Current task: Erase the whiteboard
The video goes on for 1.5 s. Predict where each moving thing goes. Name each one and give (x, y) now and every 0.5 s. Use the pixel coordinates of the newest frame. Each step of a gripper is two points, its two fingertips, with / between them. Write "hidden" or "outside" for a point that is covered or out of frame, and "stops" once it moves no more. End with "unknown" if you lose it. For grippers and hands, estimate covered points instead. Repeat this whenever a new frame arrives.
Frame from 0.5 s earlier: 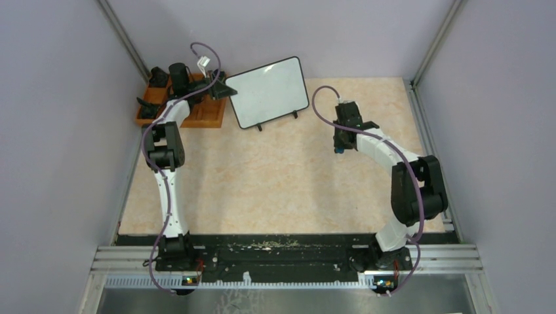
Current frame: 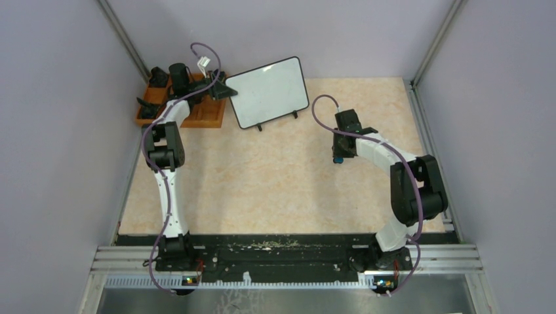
robot's left gripper: (236, 91)/(237, 93) (235, 90)/(238, 94) (231, 93)/(237, 97) (217, 96)/(228, 100)

